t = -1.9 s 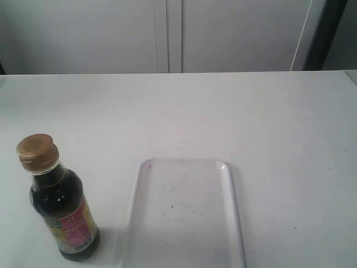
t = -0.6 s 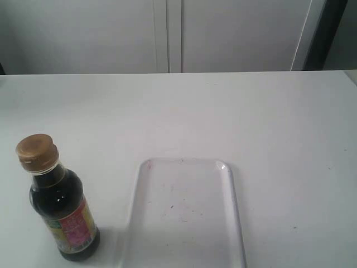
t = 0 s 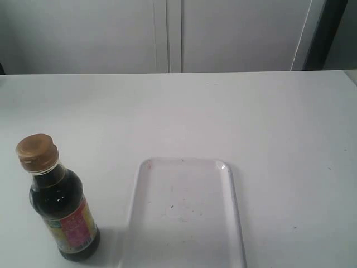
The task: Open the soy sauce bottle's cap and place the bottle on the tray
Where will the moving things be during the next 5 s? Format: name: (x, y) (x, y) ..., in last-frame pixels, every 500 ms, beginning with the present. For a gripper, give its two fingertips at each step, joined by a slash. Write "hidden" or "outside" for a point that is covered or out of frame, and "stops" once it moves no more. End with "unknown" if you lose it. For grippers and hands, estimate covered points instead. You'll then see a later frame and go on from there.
robot's left gripper: outside (3, 24)/(4, 25) (40, 62)/(41, 64) (50, 70)/(74, 94) (70, 89)/(96, 123) (78, 113)/(102, 147) (80, 124)/(103, 161) (76, 119)/(101, 153) (75, 141)/(100, 176) (66, 170)/(94, 203) (67, 181)/(96, 213)

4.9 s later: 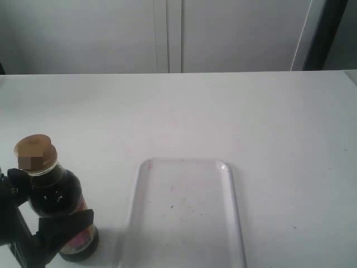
robot's left gripper: (67, 179)/(95, 212) (70, 185)/(98, 217) (76, 194)/(101, 225) (79, 198)/(99, 223) (81, 198)/(99, 226) stops
robot's right gripper: outside outside outside outside outside outside outside outside (275, 48)/(275, 48) (201, 102)/(201, 102) (158, 144)/(158, 144)

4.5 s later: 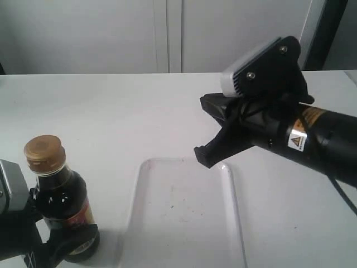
robot's left gripper: (82, 199)/(100, 228) (82, 199)/(100, 228) (82, 199)/(100, 229) (82, 199)/(100, 229) (82, 200)/(100, 229) (85, 203)/(101, 236) stops
robot's right gripper: (201, 102)/(201, 102) (158, 144)/(158, 144) (131, 152)/(131, 152) (117, 143)/(117, 143) (102, 141)/(102, 140) (80, 140)/(80, 140) (68, 144)/(68, 143) (71, 128)/(71, 128) (67, 142)/(67, 142) outside (46, 84)/(46, 83)

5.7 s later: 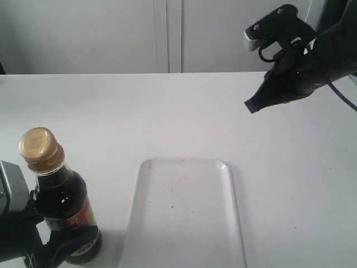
dark soy sauce bottle with brown flip cap: (63, 200) (60, 125) (160, 138) (177, 154) (188, 165) stops
robot's left gripper: (82, 201)/(100, 230) (83, 136)/(105, 156) (167, 149)/(189, 176) (190, 170)/(211, 195) (191, 171)/(214, 195) (195, 151)/(224, 182) (191, 129)/(223, 161) (200, 77)/(237, 104) (178, 44)/(214, 69) (137, 43)/(141, 46) (70, 90)/(72, 91)
robot's right gripper: (254, 94)/(254, 94) (291, 92)/(291, 92) (299, 89)/(299, 89) stops

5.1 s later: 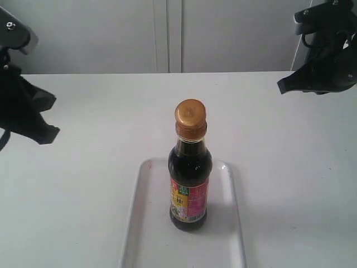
robot's left gripper: (52, 96)/(54, 97) outside outside outside outside outside outside outside outside outside outside
robot's right gripper: (301, 88)/(301, 88) (307, 103)/(307, 103) (338, 108)/(338, 108) outside outside stops

